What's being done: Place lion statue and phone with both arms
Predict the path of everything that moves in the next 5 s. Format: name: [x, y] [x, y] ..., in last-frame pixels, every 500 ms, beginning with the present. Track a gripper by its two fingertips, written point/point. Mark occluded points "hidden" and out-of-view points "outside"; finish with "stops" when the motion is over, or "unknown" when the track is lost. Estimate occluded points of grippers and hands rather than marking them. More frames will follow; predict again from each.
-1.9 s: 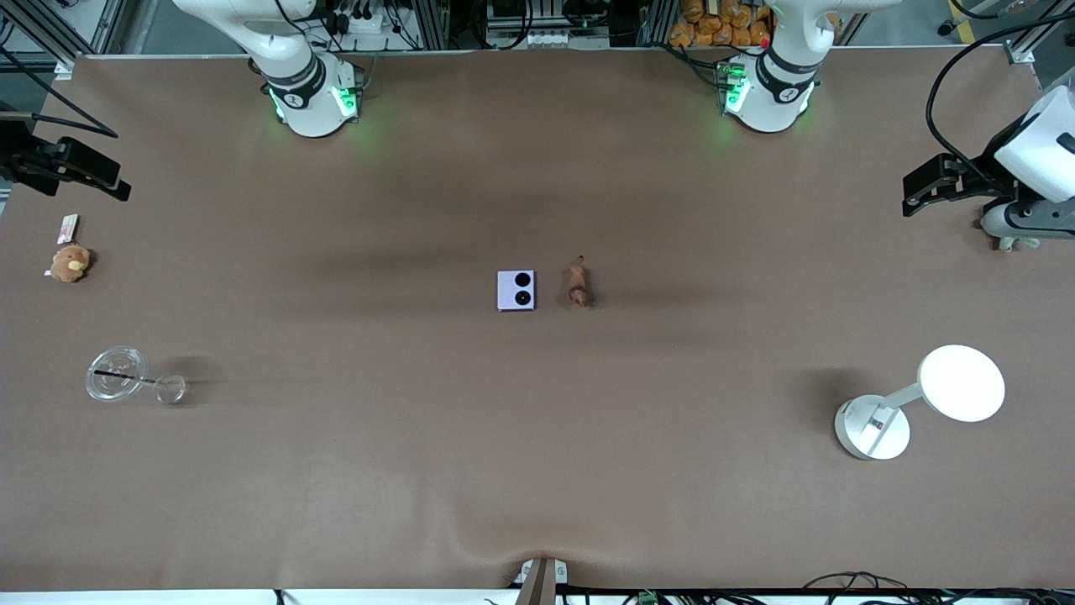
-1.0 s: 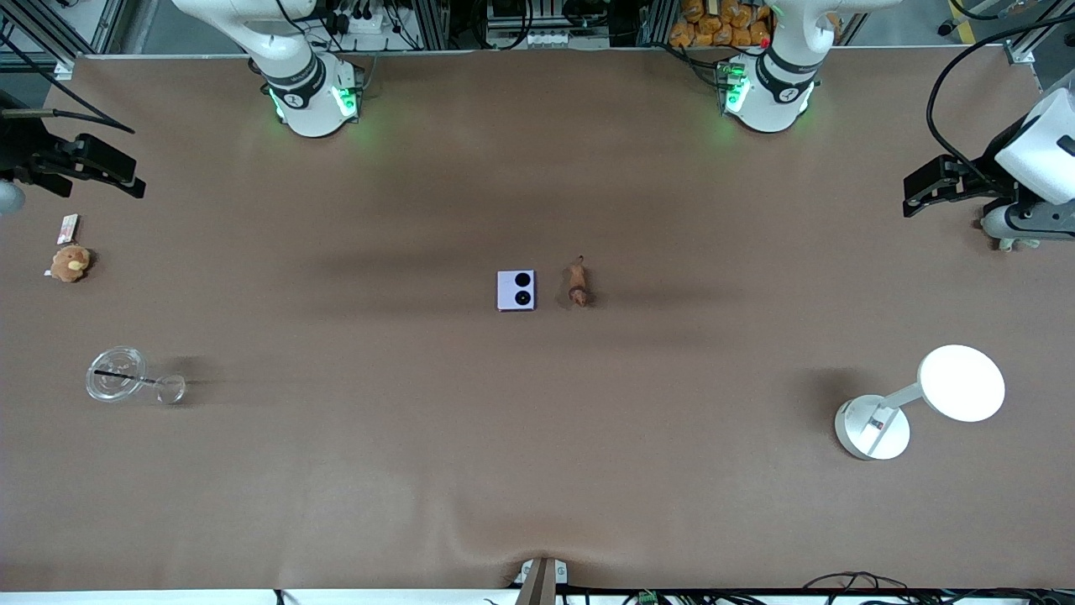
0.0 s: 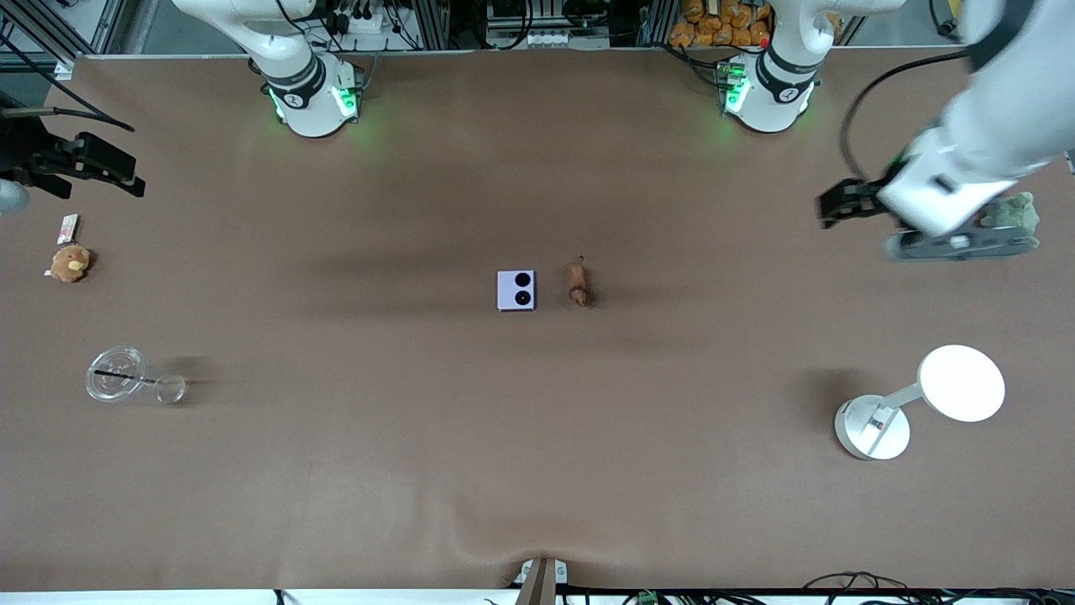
robot's left gripper: [829, 224]/[898, 222] [671, 244]/[732, 241] [577, 266]/[628, 259] [555, 290]/[601, 282] [554, 284]/[596, 277] [564, 283]/[589, 274] [591, 308]/[605, 301] [718, 370]/[734, 362] [773, 381]/[791, 380] [792, 397]/[809, 398] [779, 403]/[824, 404]
robot's right gripper: [72, 192]/[140, 190] [73, 192]/[141, 190] [75, 192]/[144, 190] [86, 194]/[154, 190] [113, 207]/[176, 204] [172, 226]/[232, 221] [262, 249]/[316, 249] [355, 252]/[406, 256] [425, 267]/[471, 271] [479, 287]/[522, 287] [493, 287]/[535, 285]

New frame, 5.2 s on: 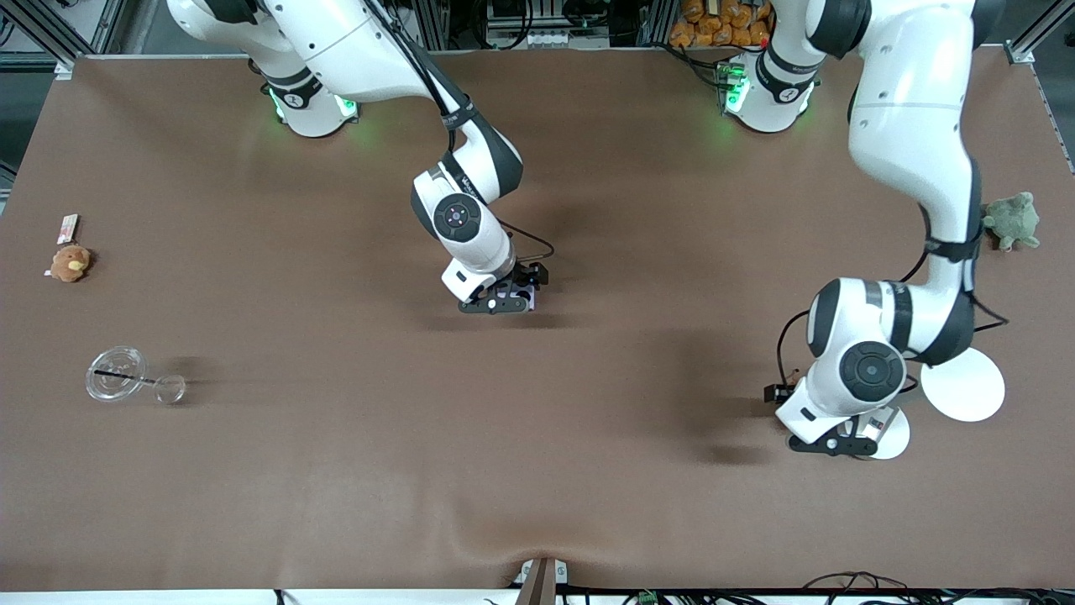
lavender flip phone: [516, 289] [516, 289] [516, 289] [485, 302] [392, 328] [299, 347] [260, 358] [254, 365] [249, 371] stops
robot's left gripper: [781, 400]/[832, 402] [815, 348]/[873, 345] [881, 303]/[941, 296] [905, 277]/[971, 271] [910, 246]/[981, 242] [898, 209]/[972, 213] [898, 190]/[971, 194] stops
robot's right gripper: [494, 287]/[536, 286] [495, 287]/[536, 285] [498, 289]/[533, 287] [465, 292]/[503, 294] [373, 320]/[412, 328] [280, 340]/[318, 347] [239, 357]/[275, 362] [222, 362]/[257, 367] [222, 365]/[263, 369] [195, 360]/[241, 356] [121, 344]/[179, 329]

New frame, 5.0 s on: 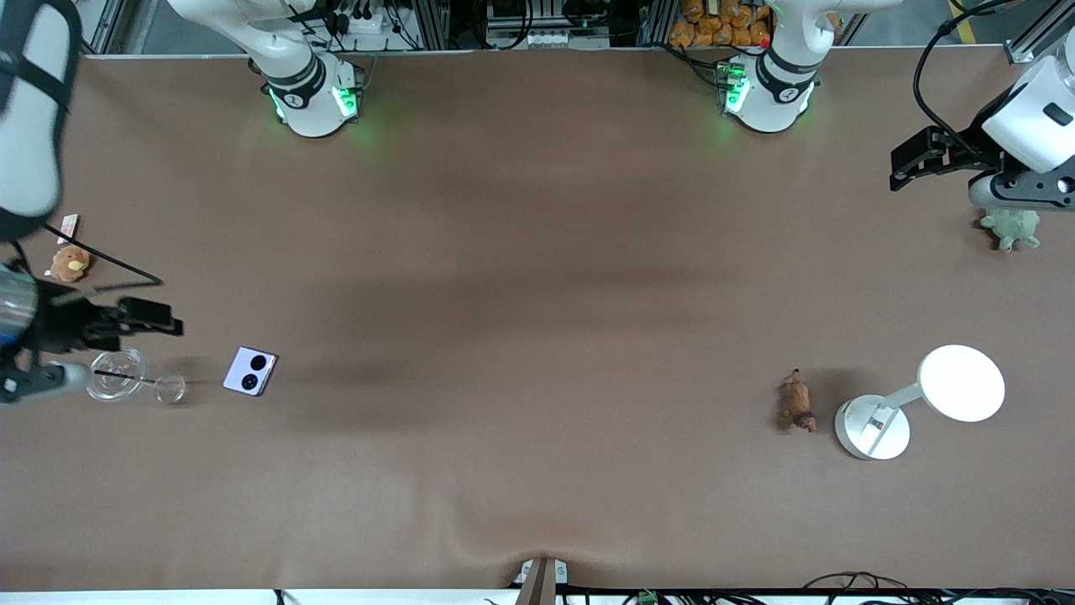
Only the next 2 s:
robot's right gripper: [121, 344]/[179, 329] [99, 305]/[159, 288] [98, 295]/[155, 279] [95, 295]/[153, 278] unknown

